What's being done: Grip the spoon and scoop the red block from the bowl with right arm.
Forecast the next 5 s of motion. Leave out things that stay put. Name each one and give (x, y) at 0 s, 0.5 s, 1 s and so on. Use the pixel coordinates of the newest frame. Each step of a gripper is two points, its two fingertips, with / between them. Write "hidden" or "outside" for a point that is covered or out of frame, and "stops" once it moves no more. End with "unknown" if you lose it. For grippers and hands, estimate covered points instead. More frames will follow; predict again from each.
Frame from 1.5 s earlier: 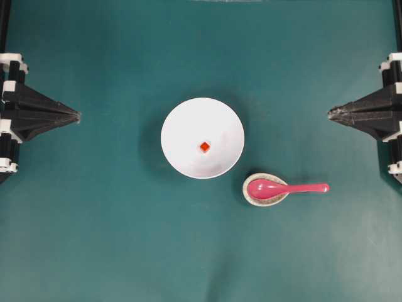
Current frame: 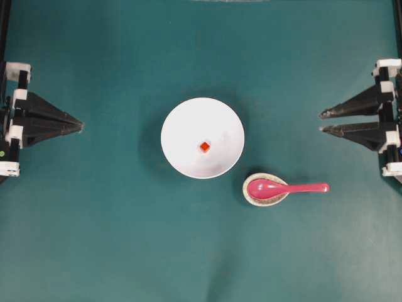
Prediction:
robot's right gripper: (330, 138)/(327, 104) (320, 151)/(316, 111) (325, 171)/(319, 133) (327, 178)/(321, 142) (328, 186)/(321, 151) (325, 187)/(320, 154) (313, 198)/(309, 165) (307, 204)/(303, 172) (310, 202)/(307, 170) stops

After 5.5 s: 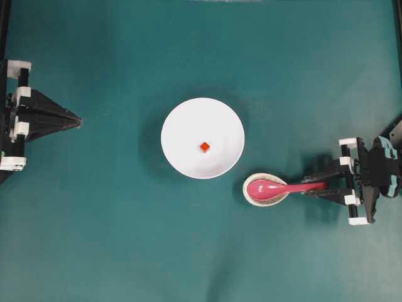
pink soup spoon: (282, 189) (282, 188) (283, 189) (284, 193) (285, 176) (288, 146) (281, 136) (267, 133) (257, 134) (244, 136) (238, 136)
robot's right gripper: (309, 200)/(306, 174) (309, 198)/(306, 176) (309, 198)/(307, 176) (313, 201)/(310, 179) (315, 187)/(311, 163) (320, 154)/(318, 130) (313, 139)/(312, 115) (294, 139)/(293, 114) (281, 139)/(281, 115) (259, 139)/(259, 116) (252, 135)/(252, 112)

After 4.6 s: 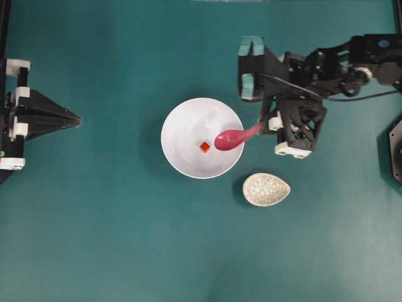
pink soup spoon: (241, 136) (237, 136) (233, 135) (230, 139) (223, 141) (210, 138) (203, 135) (200, 134) (199, 132) (200, 130) (206, 126)
small red block: (205, 147) (205, 147) (205, 147) (203, 146) (198, 144) (188, 138) (181, 134) (179, 134) (179, 134) (178, 132) (174, 134)
robot's right gripper: (256, 138)/(257, 115) (252, 136)/(252, 113) (245, 136)/(245, 114) (241, 141)/(241, 119) (232, 143)/(232, 121) (221, 141)/(221, 119) (213, 138)/(214, 116) (209, 136)/(210, 114) (211, 135)/(213, 113) (212, 133)/(215, 111) (219, 132)/(222, 110)

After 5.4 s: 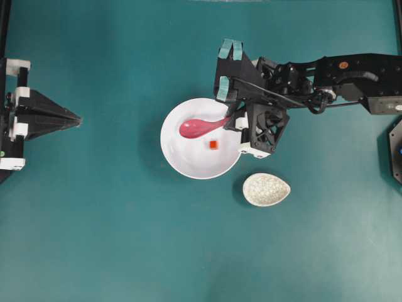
pink soup spoon: (207, 126) (221, 127) (236, 128) (252, 130) (255, 134) (249, 136) (239, 137) (231, 137) (231, 138) (221, 138) (208, 137)
small red block: (214, 145) (210, 144) (206, 143) (205, 143) (205, 143) (205, 143) (205, 143) (205, 143) (205, 143) (197, 141) (186, 139)
robot's right gripper: (220, 131)/(223, 110) (234, 133)/(236, 110) (252, 133)/(254, 110) (273, 135)/(275, 111) (275, 138)/(277, 115) (260, 139)/(263, 116) (253, 140)/(255, 118) (242, 139)/(244, 117) (242, 140)/(244, 118) (230, 143)/(231, 121) (219, 141)/(221, 119)

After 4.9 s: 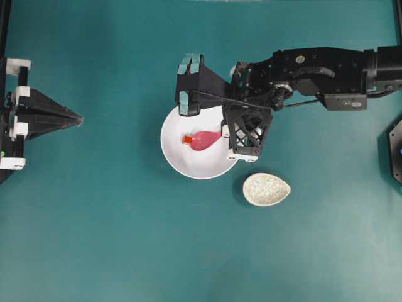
pink soup spoon: (210, 138) (199, 134) (199, 134) (200, 135) (196, 134) (199, 135) (207, 136) (209, 138) (219, 138) (222, 136) (218, 134)
small red block: (188, 140) (177, 136) (174, 135) (172, 135) (171, 134) (176, 136) (184, 137) (187, 138) (198, 137) (200, 135) (195, 133)
robot's right gripper: (220, 142)/(222, 119) (211, 138)/(213, 116) (208, 138)/(210, 116) (213, 140)/(216, 118) (210, 139)/(213, 117) (210, 141)/(213, 119) (220, 142)/(224, 121) (224, 147)/(227, 125) (235, 145)/(238, 124) (243, 149)/(246, 127) (238, 146)/(241, 124)

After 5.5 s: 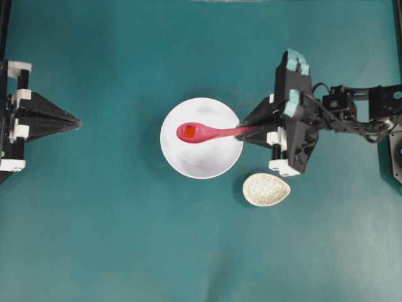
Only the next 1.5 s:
pink soup spoon: (214, 132) (220, 123) (219, 117) (219, 117)
small red block: (190, 131) (194, 121) (193, 115) (193, 115)
robot's right gripper: (235, 143)/(238, 120) (244, 134)/(247, 109) (245, 128)/(248, 103) (245, 128)/(248, 103)

